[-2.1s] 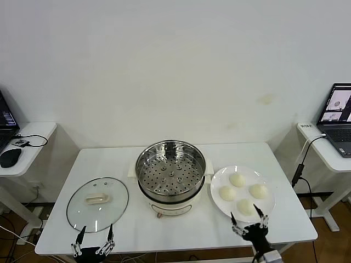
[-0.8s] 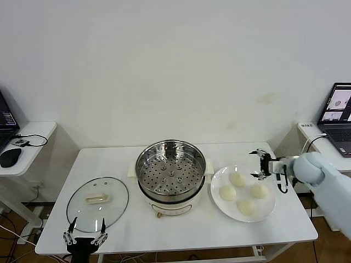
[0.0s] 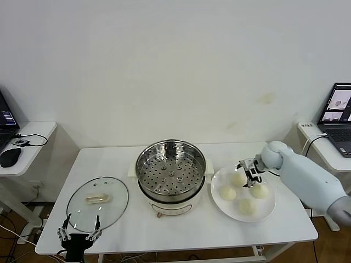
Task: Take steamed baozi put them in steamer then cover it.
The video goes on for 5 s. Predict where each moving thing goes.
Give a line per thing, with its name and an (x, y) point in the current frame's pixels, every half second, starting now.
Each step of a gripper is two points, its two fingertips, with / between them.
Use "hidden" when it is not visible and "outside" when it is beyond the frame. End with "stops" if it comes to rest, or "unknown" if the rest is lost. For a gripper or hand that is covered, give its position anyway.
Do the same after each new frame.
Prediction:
white baozi: (237, 180) (237, 179) (238, 176) (230, 153) (198, 135) (173, 147) (171, 151) (170, 155) stops
left gripper: (71, 213)/(98, 215) (69, 213)/(97, 214) (69, 212)/(96, 213) (69, 210)/(97, 211) (65, 210)/(93, 211) (62, 210)/(89, 211) (60, 210)/(88, 210) stops
right gripper: (243, 186)/(236, 168) (239, 185)/(234, 170) (241, 182)/(236, 169) (231, 160)/(227, 146) (202, 142)/(194, 128) (179, 153)/(167, 140) (180, 154)/(165, 141) (181, 155)/(162, 142) (207, 155)/(190, 137) (238, 171)/(227, 150) (245, 190)/(236, 170)

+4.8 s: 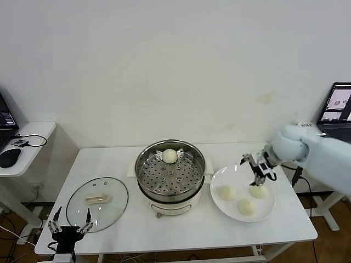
white baozi: (228, 193) (228, 193) (228, 192) (228, 191) (234, 174) (217, 150) (190, 148) (166, 161) (152, 169) stops
left gripper: (61, 206)/(89, 208) (58, 208)/(85, 210) (57, 208)/(85, 210) (57, 208)/(85, 209) (59, 206)/(86, 207) (57, 204)/(85, 205) (56, 203)/(83, 204) (55, 202)/(83, 204) (56, 201)/(83, 202) (57, 200)/(85, 201) (58, 200)/(86, 202)
right gripper: (250, 185)/(240, 164) (238, 198)/(230, 178) (234, 198)/(227, 180) (230, 198)/(225, 183) (236, 181)/(231, 167) (219, 158)/(215, 142) (192, 156)/(187, 140) (168, 169)/(161, 154) (157, 174)/(147, 158) (180, 167)/(169, 148) (224, 173)/(215, 152)

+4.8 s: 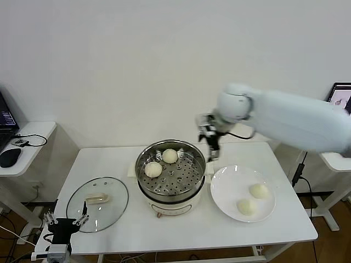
white baozi: (246, 207) (246, 207) (246, 207) (246, 207) (247, 205) (245, 191) (227, 150) (185, 157) (169, 174) (168, 179) (168, 181)
left gripper: (58, 199)/(86, 201) (59, 202)/(86, 204) (57, 204)/(84, 206) (54, 207)/(81, 208) (54, 206)/(81, 208) (54, 205)/(81, 206) (54, 204)/(81, 205) (50, 206)/(77, 206) (49, 206)/(76, 206) (49, 205)/(76, 205) (50, 203)/(77, 203)
right gripper: (208, 161)/(199, 141) (249, 190)/(239, 169) (254, 204)/(245, 183) (251, 214)/(243, 194) (249, 213)/(242, 196) (247, 198)/(243, 183) (230, 158)/(226, 141) (191, 163)/(181, 148) (180, 177)/(163, 166) (181, 176)/(162, 163) (189, 175)/(169, 157)

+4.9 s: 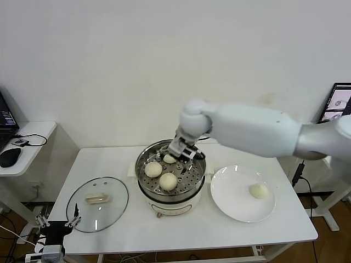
white baozi: (258, 191) (258, 191) (258, 191) (258, 191) (257, 190) (258, 188) (255, 176) (228, 148) (186, 148) (182, 162) (183, 164)
left gripper: (49, 203)/(76, 203) (52, 202)/(79, 203) (55, 202)/(82, 203) (56, 202)/(83, 204) (56, 203)/(82, 205) (56, 203)/(83, 205) stops
right gripper: (182, 173)/(162, 156) (214, 181)/(199, 163) (247, 188)/(236, 169) (264, 195)/(257, 175) (260, 198)/(255, 180) (260, 196)/(256, 180) (256, 183)/(252, 168) (230, 157)/(227, 140) (189, 157)/(186, 139) (185, 169)/(179, 155) (187, 165)/(183, 148)

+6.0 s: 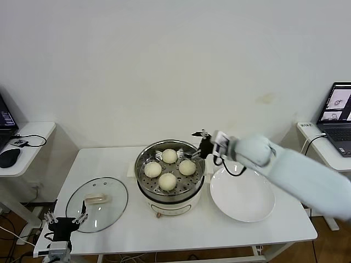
glass lid with cream handle: (98, 204) (98, 204) (98, 204) (98, 204) (98, 204) (98, 204) (91, 198) (80, 189) (85, 172) (121, 162) (153, 162)
left gripper: (58, 199)/(84, 200) (67, 196)/(88, 202) (77, 193)/(91, 204) (85, 188)/(93, 202) (89, 183)/(95, 199) (92, 181)/(96, 193) (88, 176)/(89, 183) (77, 167)/(78, 173) (81, 149)/(82, 155) (118, 138)/(118, 144) (151, 137)/(151, 144)
right gripper: (191, 157)/(192, 135) (219, 166)/(230, 151) (248, 174)/(269, 168) (267, 186)/(294, 185) (275, 196)/(303, 197) (277, 200)/(305, 202) (274, 202)/(301, 203) (270, 202)/(296, 203) (264, 204)/(291, 204) (256, 206)/(282, 205) (252, 209)/(277, 206)

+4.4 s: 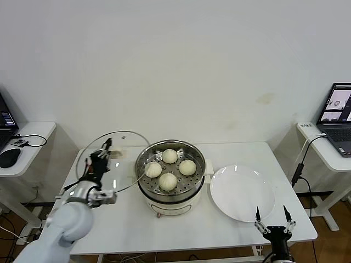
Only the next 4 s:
glass lid with cream handle: (114, 162) (149, 161) (169, 164) (171, 166) stops
left gripper: (110, 138)/(111, 145) (148, 136)/(148, 144) (167, 139)/(166, 146) (169, 142)/(169, 149) (168, 145)/(168, 152) (165, 143)/(167, 155) (157, 146)/(162, 162) (128, 172)/(142, 182) (100, 198)/(122, 201)
right gripper: (257, 206)/(284, 205) (253, 208)/(278, 206) (250, 212)/(275, 208) (247, 213)/(271, 209) (244, 214)/(269, 210) (243, 214)/(268, 210) (241, 215)/(265, 211) (236, 218)/(260, 213) (231, 221)/(254, 215)

